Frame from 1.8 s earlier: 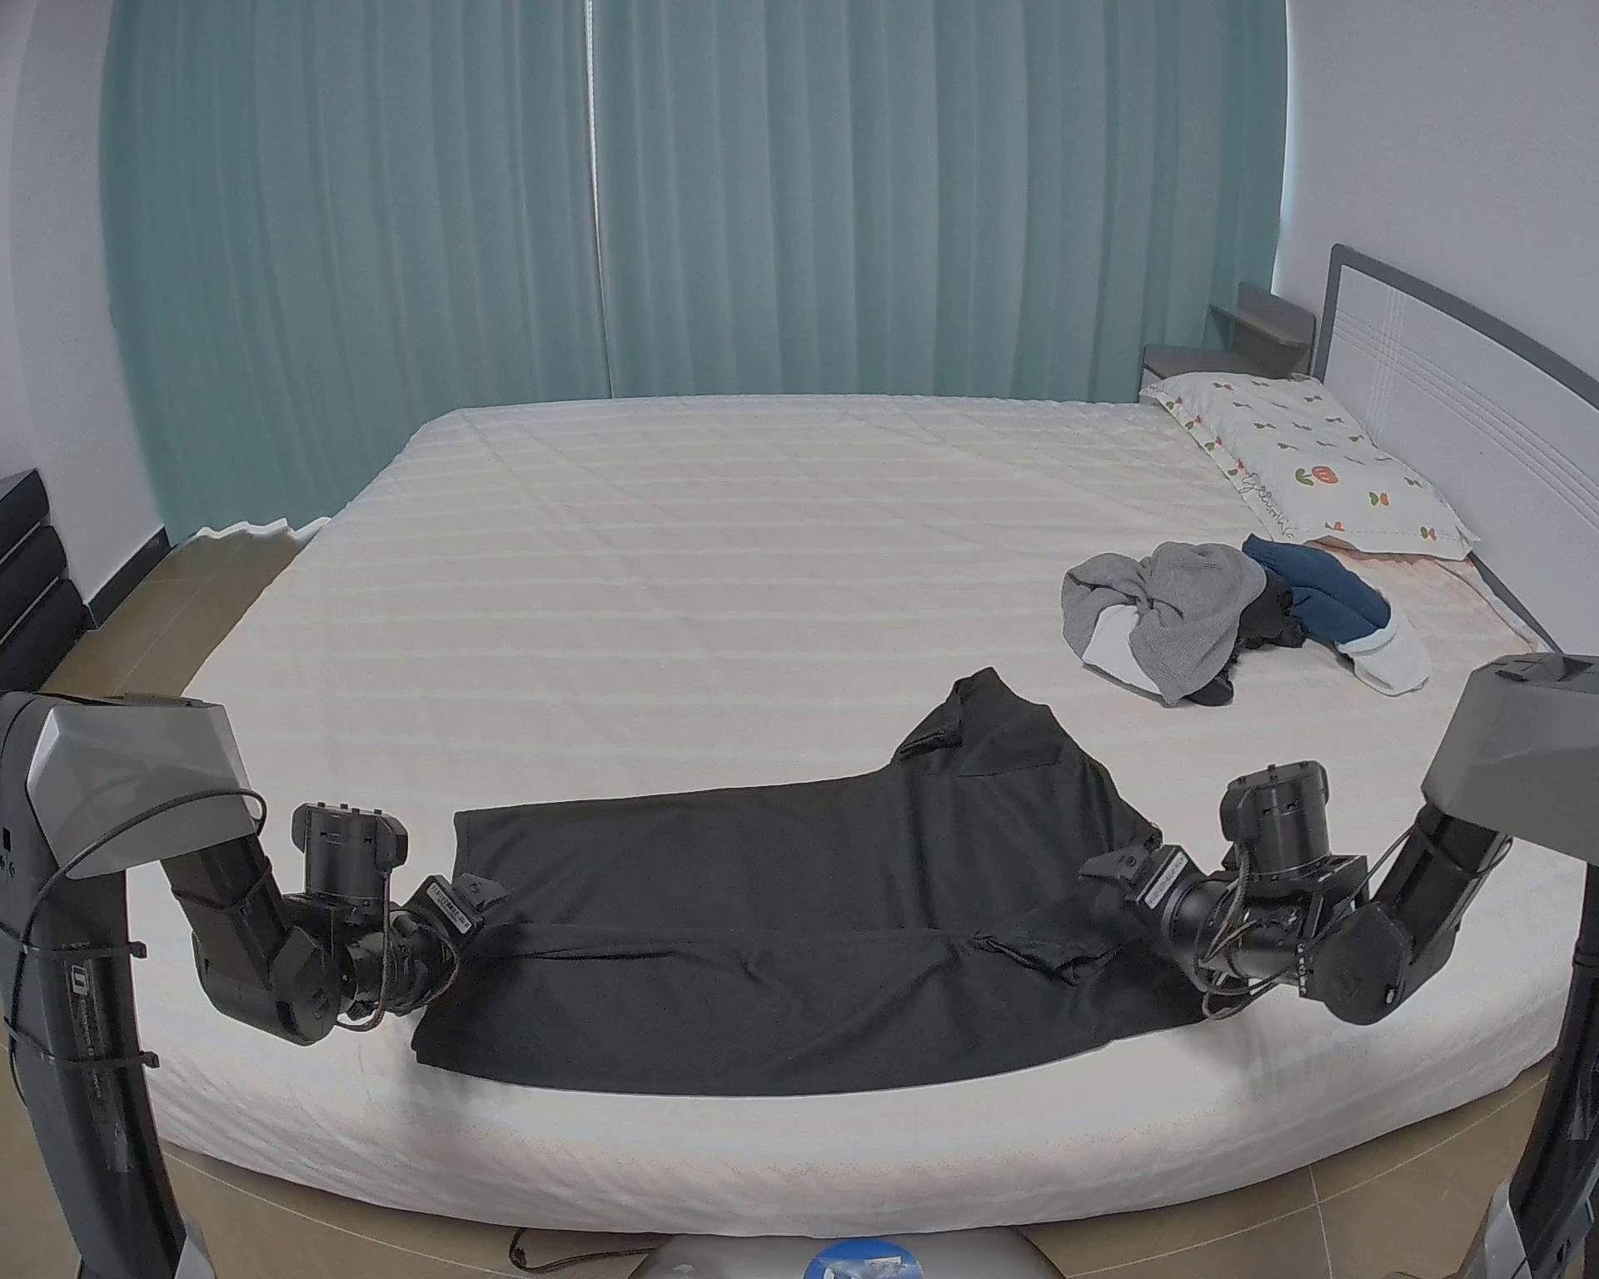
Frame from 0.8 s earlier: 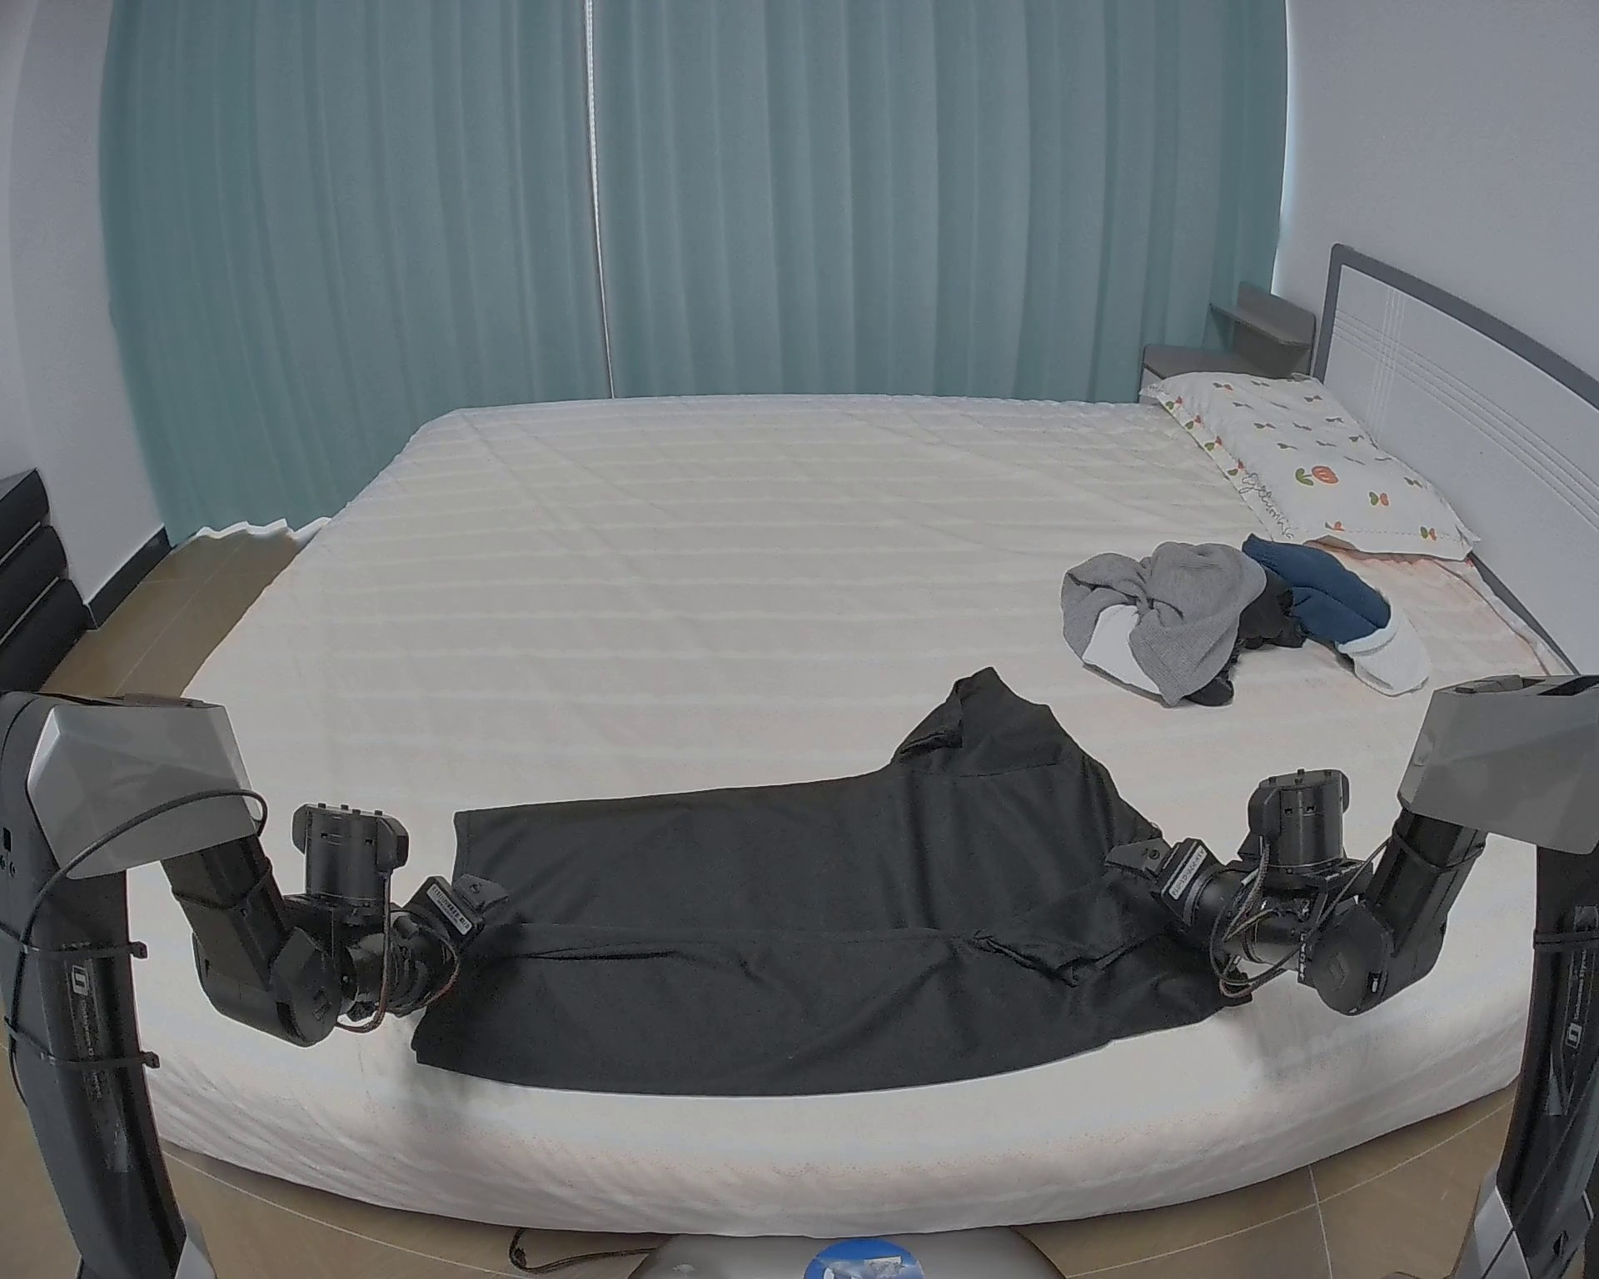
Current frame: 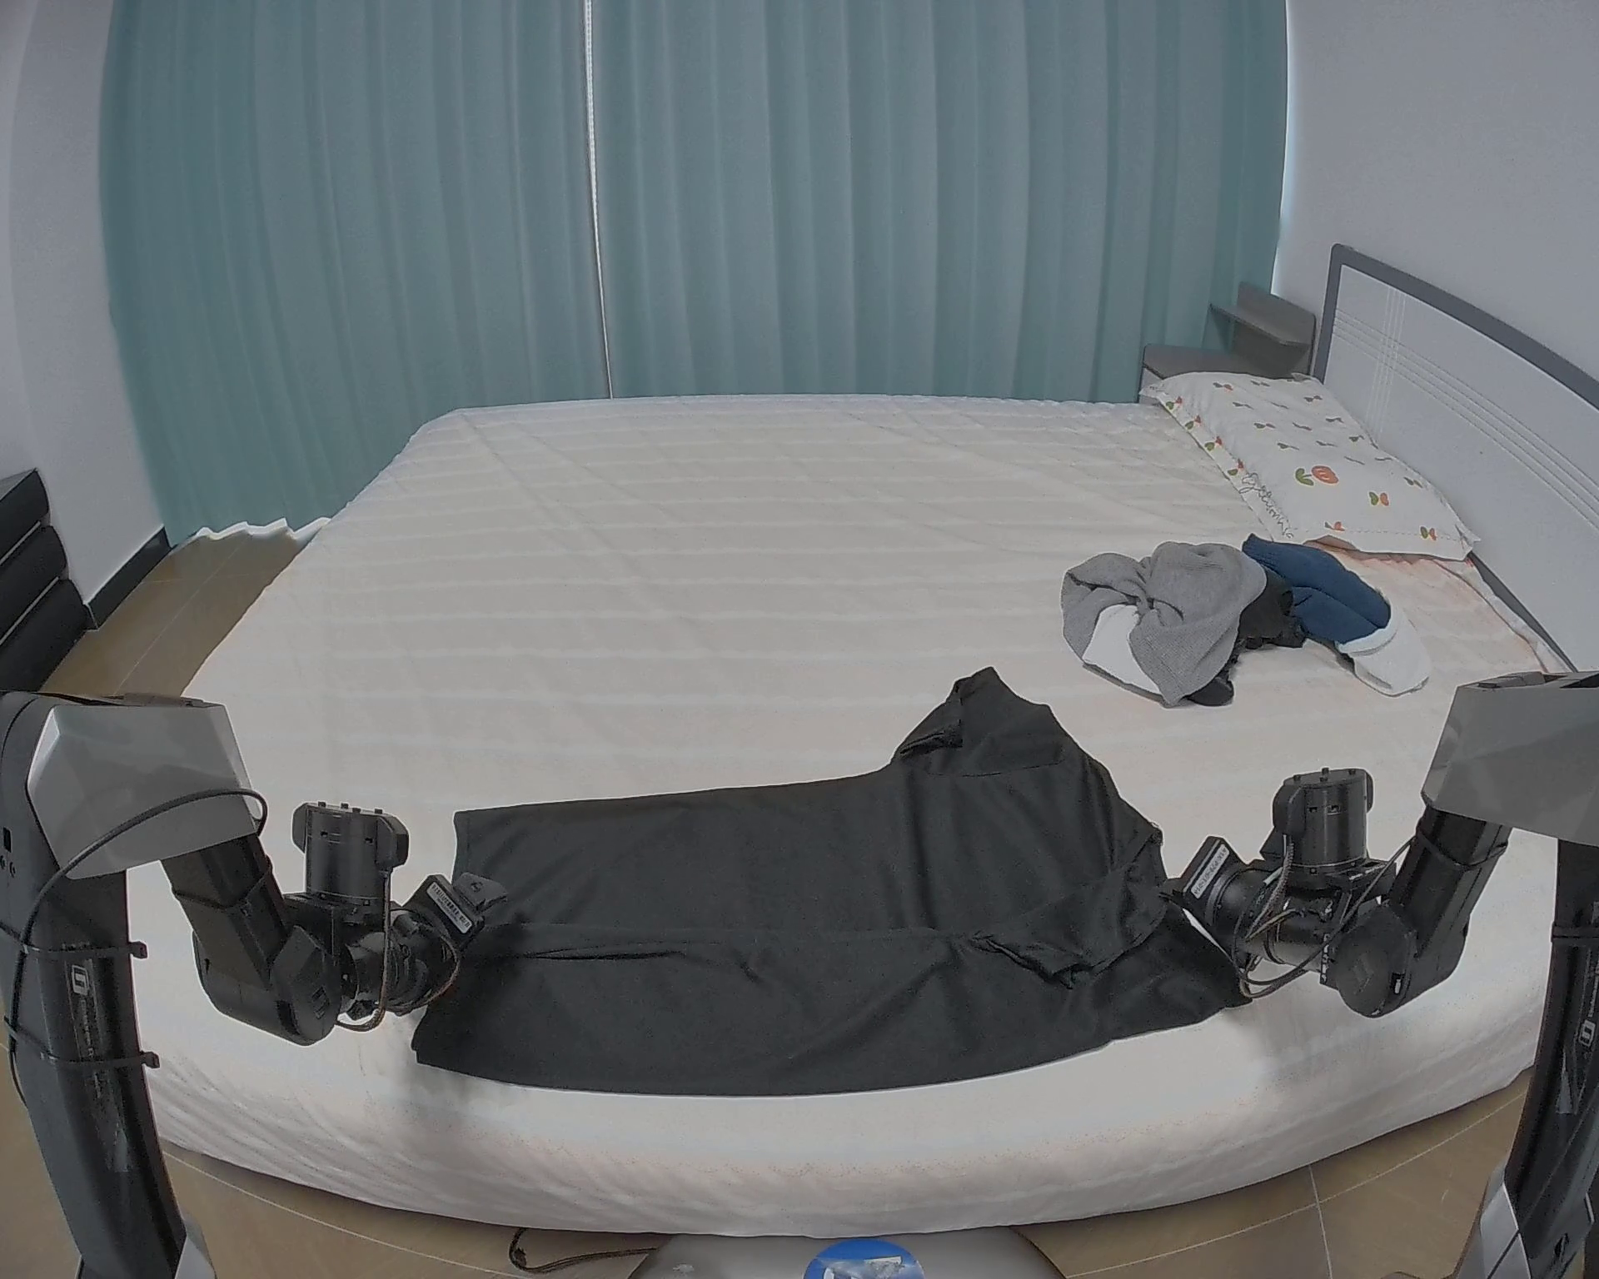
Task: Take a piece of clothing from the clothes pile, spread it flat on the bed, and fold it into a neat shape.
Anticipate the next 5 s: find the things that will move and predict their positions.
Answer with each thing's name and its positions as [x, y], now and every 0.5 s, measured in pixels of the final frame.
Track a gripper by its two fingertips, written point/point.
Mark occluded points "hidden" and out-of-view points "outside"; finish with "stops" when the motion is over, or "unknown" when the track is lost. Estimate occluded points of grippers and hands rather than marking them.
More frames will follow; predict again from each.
robot's left gripper: [435, 969]/[499, 895] [435, 970]/[499, 896] [435, 970]/[499, 896] [435, 969]/[499, 895] [425, 957]/[488, 881] [419, 945]/[485, 872] [440, 944]/[503, 881] [454, 927]/[458, 923] stops
robot's right gripper: [1168, 877]/[1172, 881] [1189, 915]/[1193, 918] [1210, 952]/[1214, 956] [1179, 930]/[1248, 982] [1147, 840]/[1205, 910] [1173, 837]/[1220, 916] [1172, 842]/[1220, 920] [1169, 840]/[1221, 908] [1140, 851]/[1207, 891] [1103, 860]/[1170, 888] [1106, 881]/[1171, 905]

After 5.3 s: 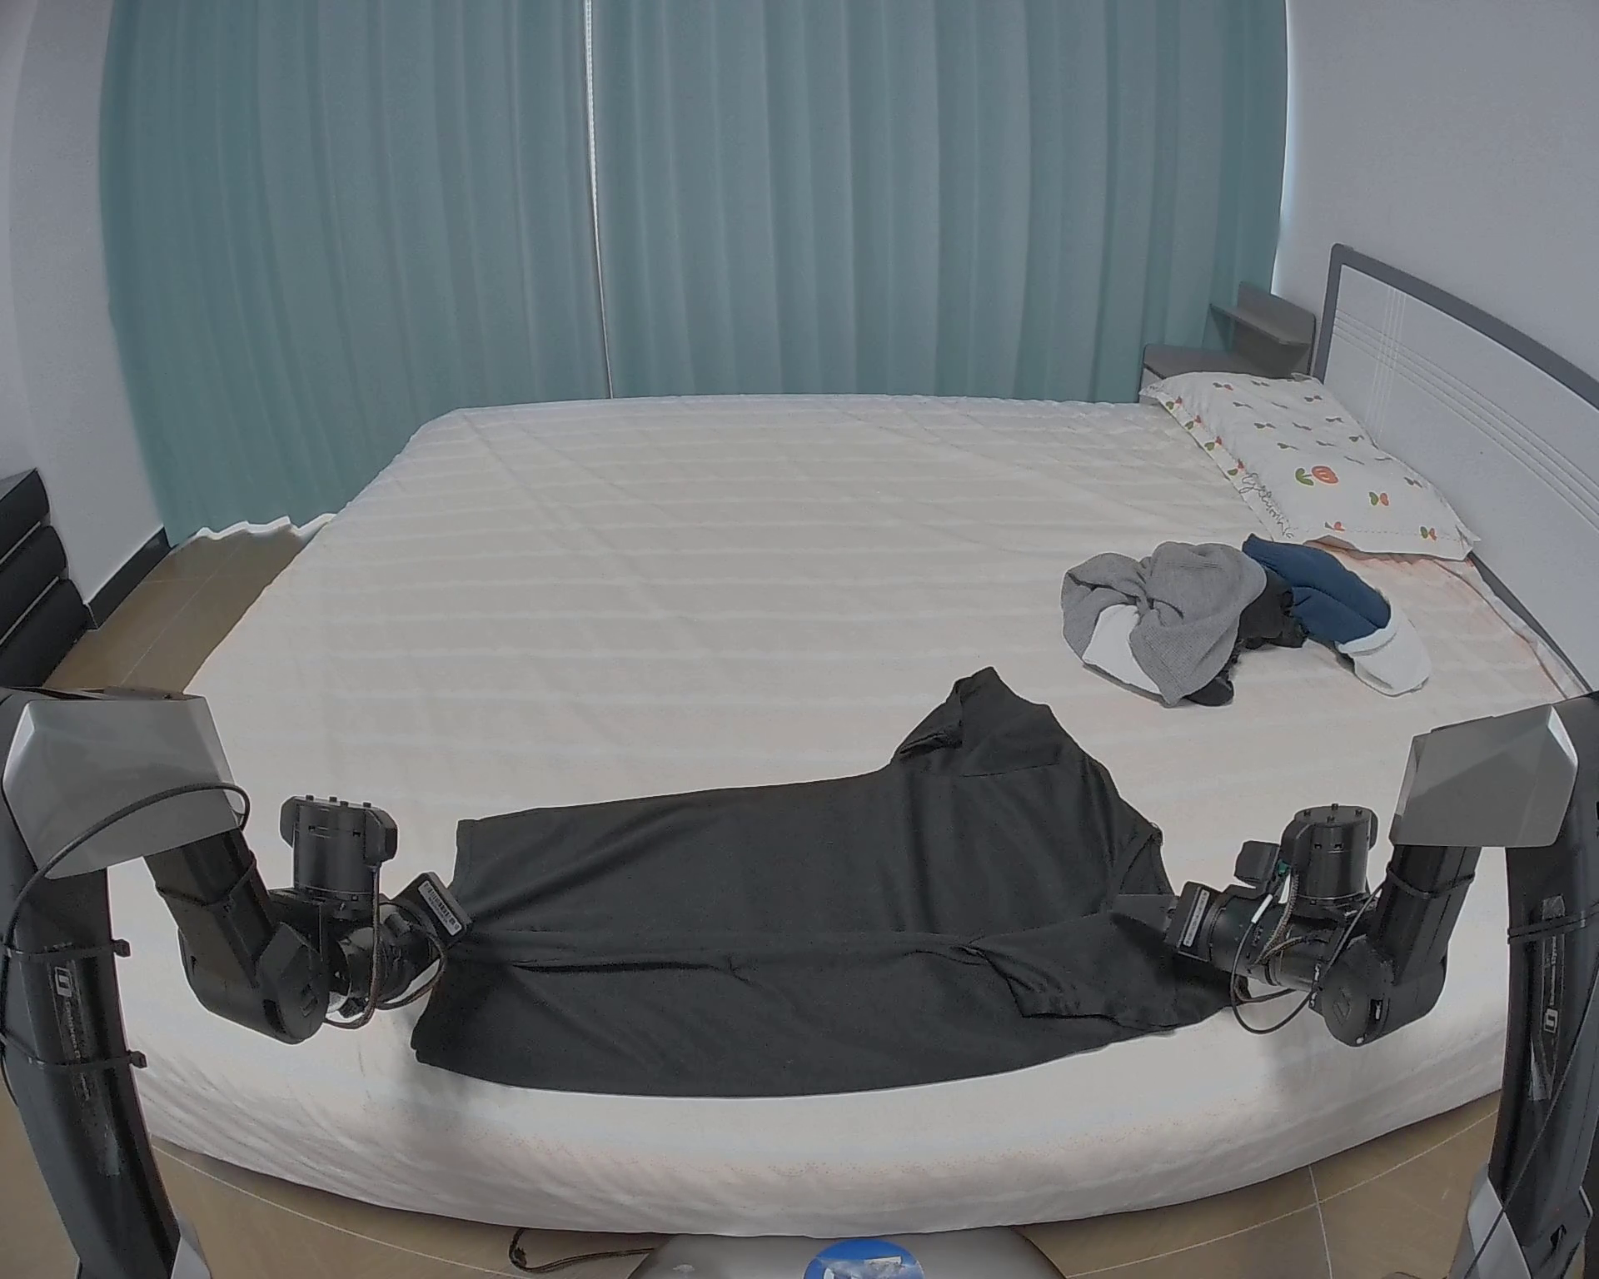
robot's left gripper: [443, 929]/[448, 925] [442, 932]/[452, 924] [418, 941]/[488, 875] [415, 920]/[480, 872] [443, 936]/[509, 894] [458, 919]/[475, 908] [439, 908]/[444, 905] [427, 908]/[432, 905] [411, 930]/[468, 894] [412, 864]/[481, 813] [435, 858]/[498, 812]
robot's right gripper: [1120, 890]/[1163, 907] [1150, 889]/[1153, 890] [1149, 878]/[1152, 880] [1142, 888]/[1145, 890] [1141, 893]/[1144, 895] [1145, 894]/[1148, 895] [1153, 876]/[1156, 878] [1185, 849]/[1188, 851] [1173, 871]/[1176, 873] [1158, 893]/[1161, 895] [1153, 899]/[1156, 901]

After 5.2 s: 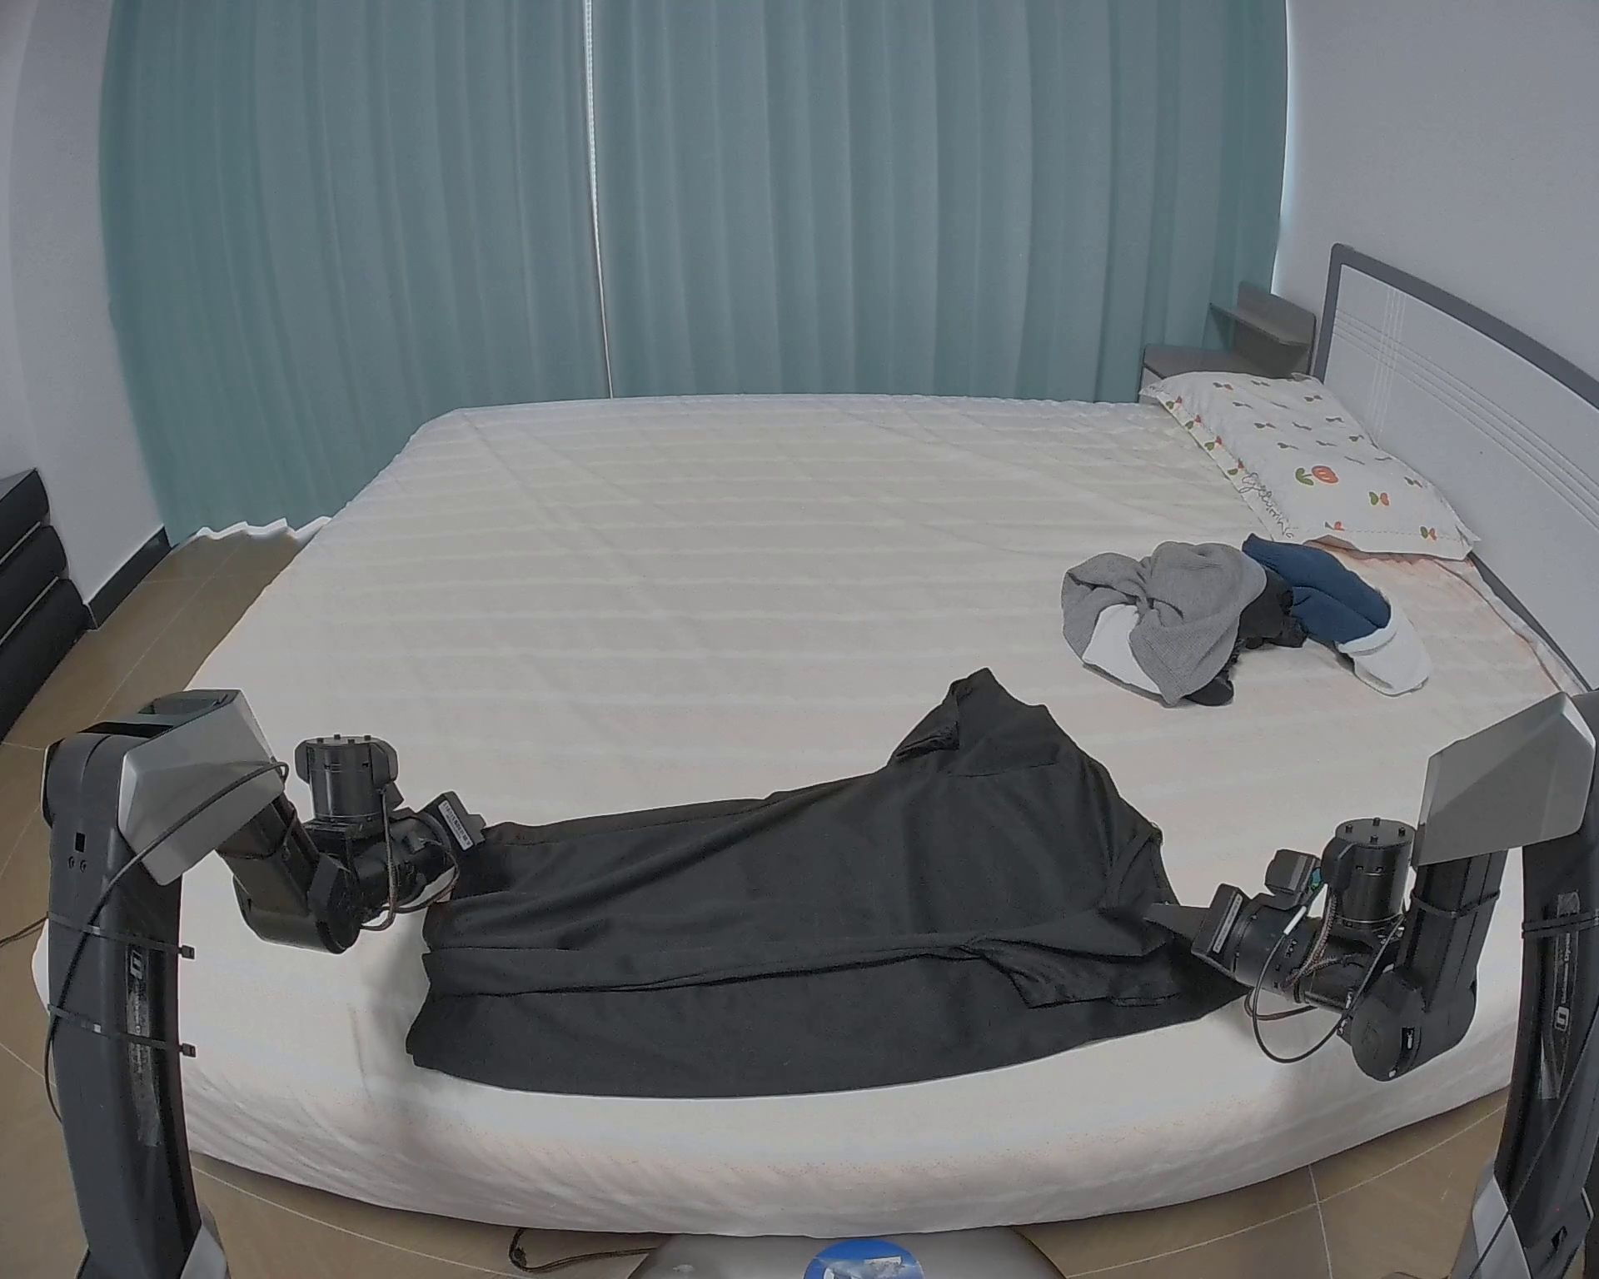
robot's left gripper: [464, 835]/[481, 823] [454, 760]/[458, 757] [452, 785]/[479, 766] [408, 789]/[467, 727] [394, 851]/[455, 784] [425, 942]/[498, 883] [454, 984]/[543, 943] [482, 957]/[563, 901] [464, 873]/[514, 786] [442, 870]/[505, 804] [449, 906]/[517, 852]

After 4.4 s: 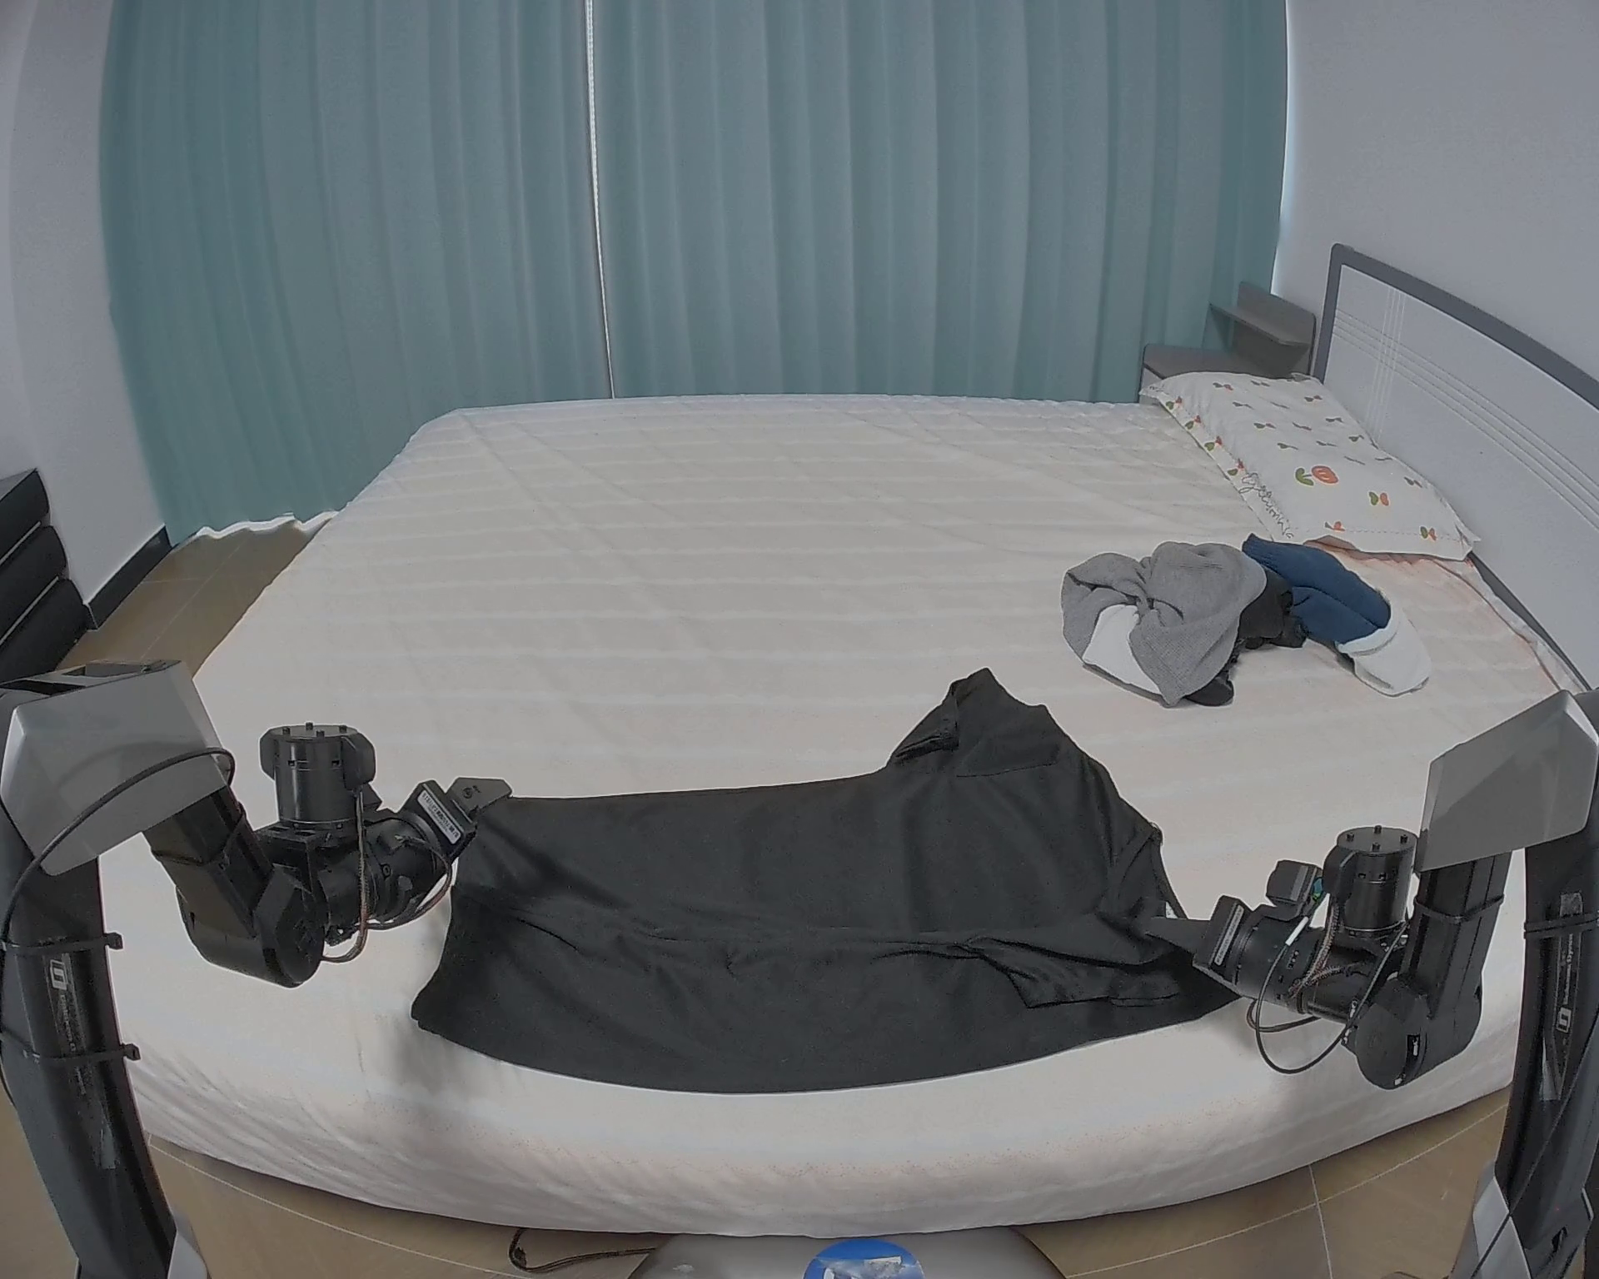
robot's left gripper: [444, 865]/[503, 791] [446, 904]/[515, 850] [467, 896]/[513, 861] [468, 894]/[472, 891] [438, 915]/[493, 873] [443, 897]/[512, 838] [472, 887]/[542, 829] [493, 882]/[498, 878] [452, 881]/[456, 878] [423, 872]/[427, 869] [387, 915]/[391, 912]
robot's right gripper: [1154, 914]/[1157, 916] [1153, 913]/[1156, 914] [1149, 915]/[1152, 917] [1154, 911]/[1157, 912] [1159, 903]/[1162, 905] [1158, 903]/[1161, 905] [1156, 905]/[1159, 907] [1159, 903]/[1162, 905] [1162, 898]/[1165, 900] [1185, 866]/[1188, 868] [1228, 896]/[1230, 898]

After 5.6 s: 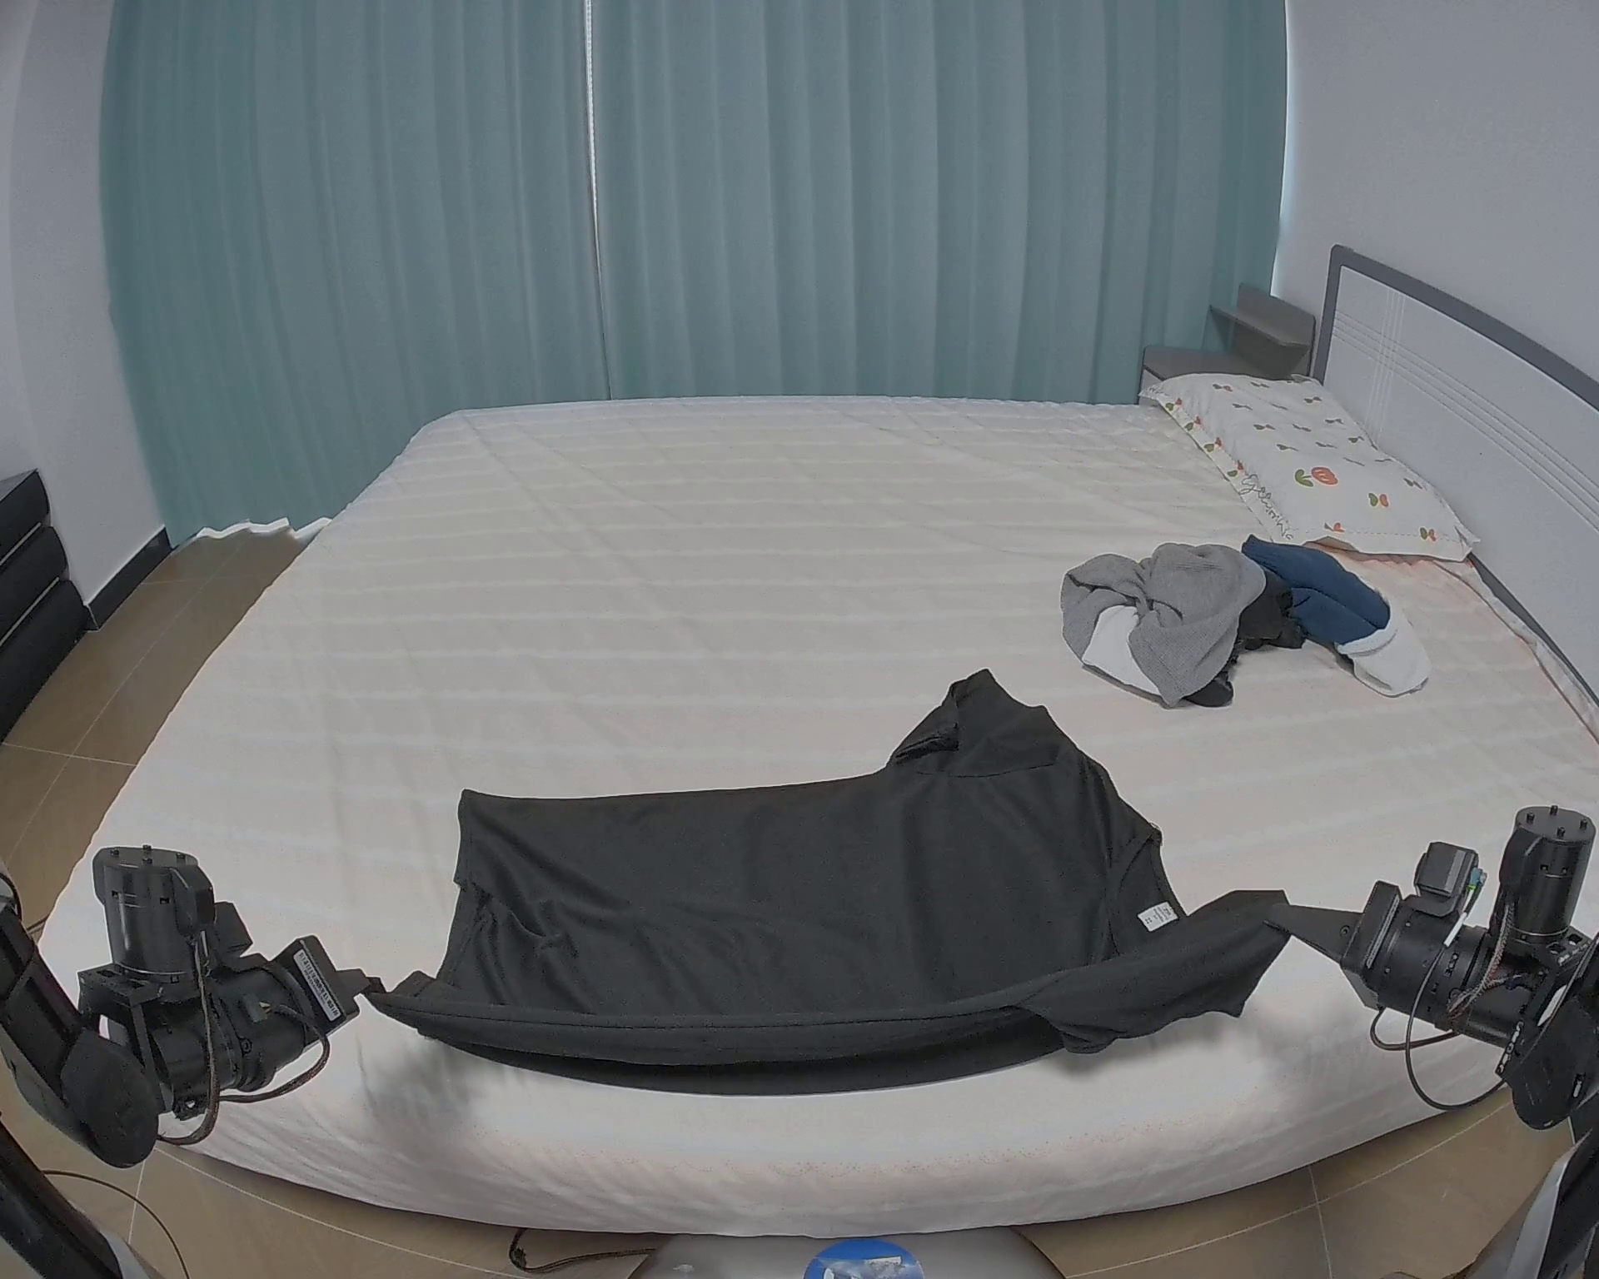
black T-shirt: [849, 919] [852, 927] [847, 922] [843, 919] [841, 919] [839, 919] [840, 922] [842, 936] [842, 952] stops
robot's left gripper: [358, 983]/[362, 980] [346, 1007]/[351, 1004] [350, 990]/[355, 987] [388, 948]/[393, 945] [421, 936]/[426, 933] [407, 960]/[467, 919] [396, 924]/[463, 851] [403, 899]/[469, 824] [424, 854]/[488, 782] [439, 832]/[505, 772] [470, 823]/[488, 807]
robot's right gripper: [1279, 901]/[1281, 903] [1278, 947]/[1281, 949] [1271, 930]/[1273, 932] [1216, 883]/[1219, 886] [1183, 873]/[1186, 875] [1136, 865]/[1193, 899] [1144, 824]/[1196, 882] [1137, 832]/[1189, 889] [1131, 838]/[1183, 895] [1121, 843]/[1174, 898] [1109, 837]/[1163, 891]

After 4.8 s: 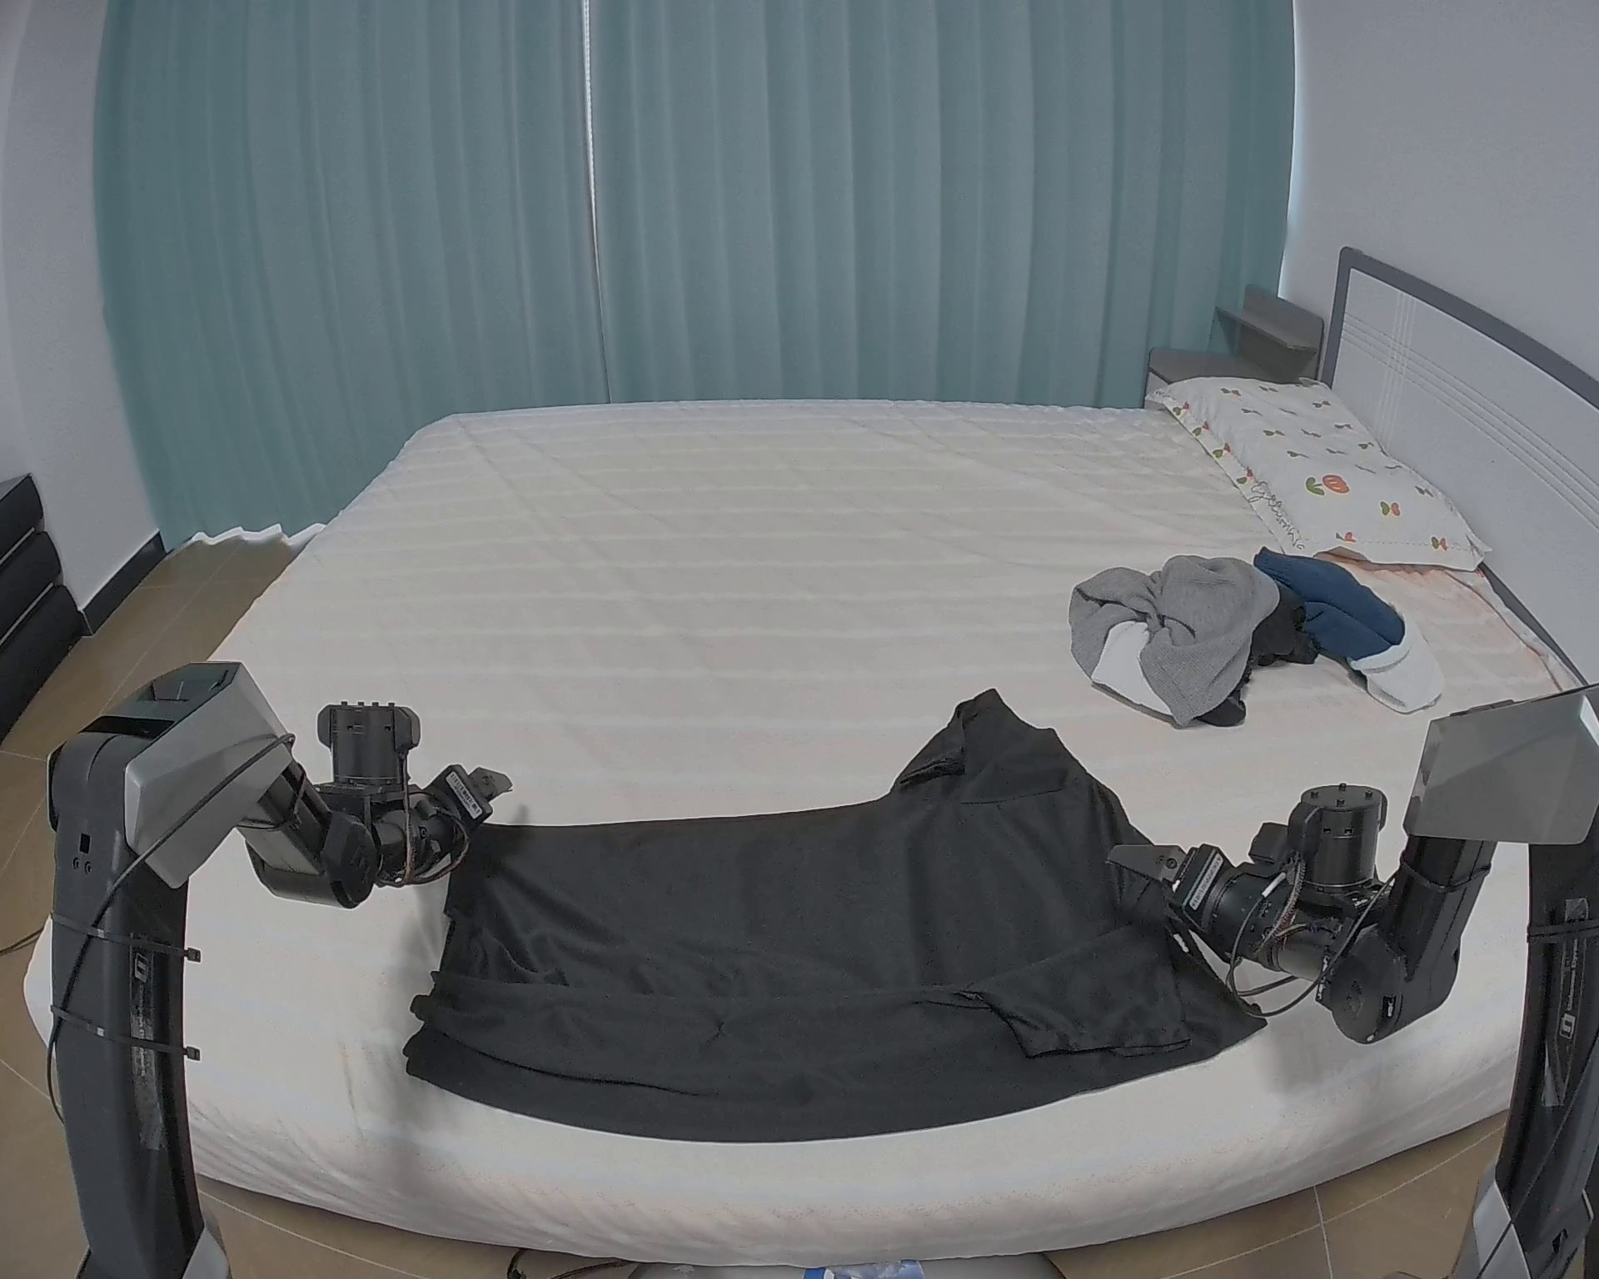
robot's left gripper: [446, 843]/[508, 788] [471, 803]/[475, 798] [462, 817]/[465, 813] [460, 821]/[463, 817] [461, 823]/[465, 818] [459, 820]/[463, 815] [459, 819]/[463, 814] [459, 821]/[463, 816] [459, 820]/[463, 815] [451, 806]/[455, 800] [438, 787]/[442, 782]
robot's right gripper: [1117, 844]/[1171, 898] [1083, 794]/[1144, 845] [1037, 722]/[1112, 758] [1029, 712]/[1103, 740] [1037, 726]/[1098, 751] [1086, 740]/[1090, 742] [1081, 735]/[1094, 741] [1041, 729]/[1111, 761] [1079, 756]/[1084, 758] [1100, 734]/[1104, 736] [1123, 709]/[1127, 712]

